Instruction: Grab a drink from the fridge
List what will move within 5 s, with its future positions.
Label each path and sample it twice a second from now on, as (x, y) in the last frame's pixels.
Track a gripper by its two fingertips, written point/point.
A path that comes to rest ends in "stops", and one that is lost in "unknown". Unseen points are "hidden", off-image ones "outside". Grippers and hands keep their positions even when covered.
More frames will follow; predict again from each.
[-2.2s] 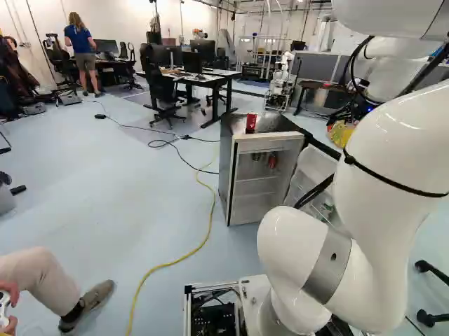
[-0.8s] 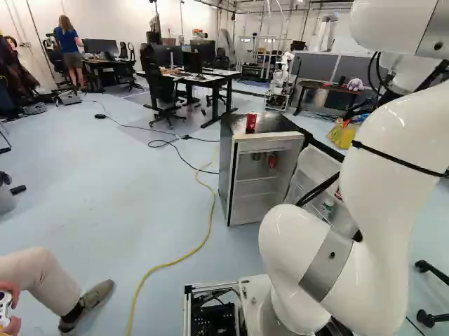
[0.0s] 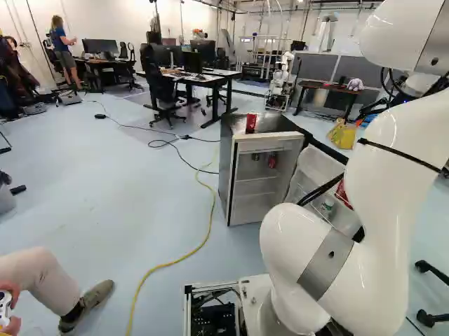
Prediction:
mini fridge door: (328, 197) (328, 197) (328, 197) (328, 197) (328, 197) (328, 197) (328, 197) (326, 198) (322, 200) (316, 202) (310, 203)
robot's right gripper: (357, 129)/(388, 148) (358, 130)/(389, 150) (355, 137)/(385, 157) (351, 144)/(380, 164) (347, 151)/(374, 171) (344, 156)/(369, 177) (343, 160)/(368, 181) (342, 162)/(367, 184) (340, 165)/(365, 188) (336, 167)/(361, 191) (329, 168)/(355, 192)

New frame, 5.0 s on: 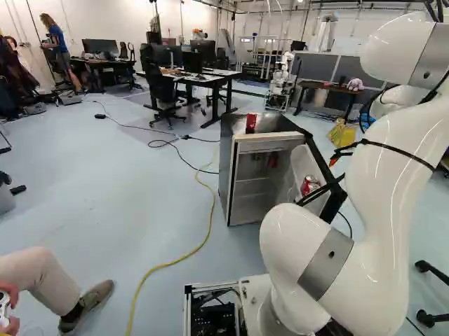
mini fridge door: (310, 203) (303, 204) (293, 204) (283, 204) (275, 201) (272, 199) stops
robot's right gripper: (329, 168)/(355, 192) (321, 169)/(347, 193) (313, 171)/(339, 195) (303, 173)/(330, 197) (294, 175)/(322, 198) (286, 177)/(315, 198) (280, 178)/(310, 196) (274, 177)/(305, 191) (272, 176)/(303, 188) (271, 175)/(301, 187) (268, 172)/(298, 183)

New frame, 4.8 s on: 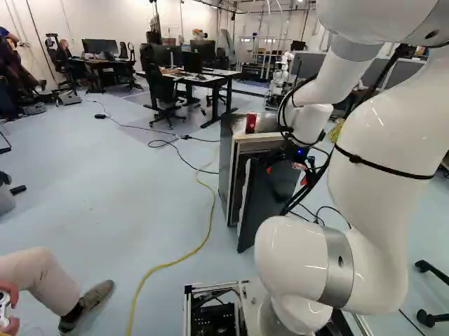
mini fridge door: (270, 197) (269, 196) (268, 195) (267, 192) (267, 190) (267, 187) (267, 185) stops
robot's right gripper: (269, 173)/(299, 185) (267, 170)/(296, 181) (264, 167)/(293, 176) (260, 163)/(289, 171) (257, 159)/(284, 166) (254, 156)/(280, 163) (250, 154)/(277, 160) (248, 152)/(274, 158) (247, 153)/(273, 158) (247, 156)/(274, 162) (250, 151)/(278, 157)

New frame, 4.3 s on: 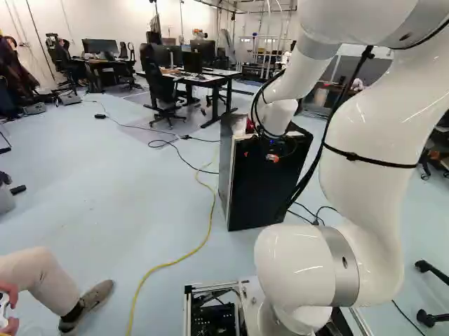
robot's right gripper: (247, 156)/(273, 162) (248, 155)/(276, 160) (253, 146)/(282, 150) (252, 131)/(280, 132) (249, 127)/(276, 127) (248, 125)/(274, 124) (246, 127)/(270, 127) (245, 123)/(268, 124) (241, 121)/(264, 121) (243, 120)/(261, 120) (248, 117)/(256, 117)

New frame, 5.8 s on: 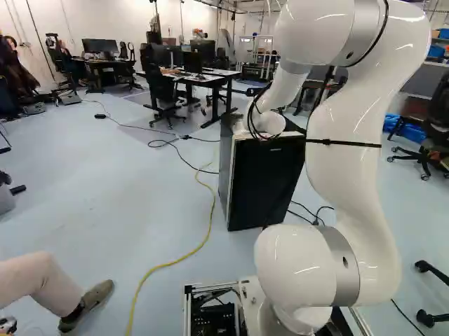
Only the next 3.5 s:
red soda can: hidden hidden hidden hidden hidden (250, 139) (249, 147) (249, 149)
robot's right gripper: (249, 111)/(257, 111) (248, 112)/(257, 112) (246, 114)/(255, 114) (243, 121)/(253, 121) (241, 131)/(252, 131) (241, 141)/(252, 141) (241, 148)/(252, 147) (241, 149)/(252, 149)

